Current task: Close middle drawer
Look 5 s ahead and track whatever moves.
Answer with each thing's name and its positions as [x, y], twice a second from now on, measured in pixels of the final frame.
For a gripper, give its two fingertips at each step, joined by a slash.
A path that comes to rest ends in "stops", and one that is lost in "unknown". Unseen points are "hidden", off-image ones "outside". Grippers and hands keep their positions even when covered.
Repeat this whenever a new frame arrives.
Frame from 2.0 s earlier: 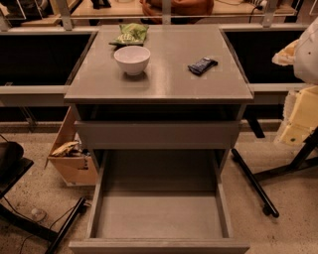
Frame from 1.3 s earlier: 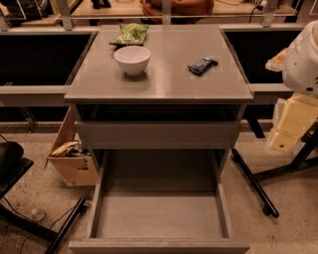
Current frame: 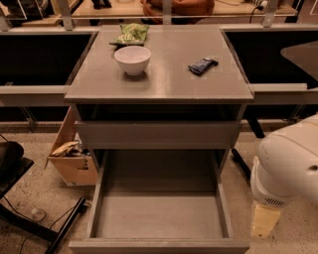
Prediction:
grey wooden drawer: [159, 202] [159, 202] [159, 202] [159, 202] [159, 202] [159, 202] [159, 202] [159, 202] [159, 200] [159, 197] [159, 194]
robot gripper: [255, 159]/[258, 235] [253, 169]/[255, 244] [250, 191]/[251, 252] [247, 218]/[250, 252] outside outside outside outside outside outside [207, 244]/[201, 252]

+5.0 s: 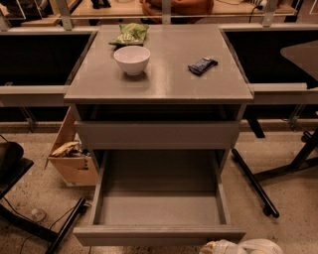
grey wooden drawer: [159, 194] [159, 189] [159, 184] [159, 179] [158, 174] [159, 171] [159, 167] [159, 164] [159, 161] stops
robot gripper: [207, 244]/[201, 252] [204, 236]/[199, 244] [200, 229]/[197, 236] [197, 220]/[194, 226] [193, 207]/[191, 214] [189, 197]/[186, 203] [187, 187]/[184, 193] [187, 183]/[185, 189] [187, 174]/[184, 180] stops

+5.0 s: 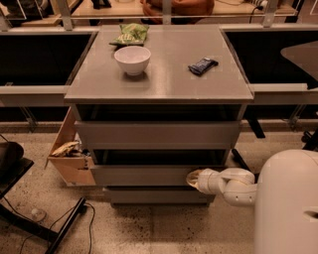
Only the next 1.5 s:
robot gripper: [189, 174]/[187, 180] [190, 171]/[185, 193] [191, 168]/[185, 194] [191, 168]/[185, 190]

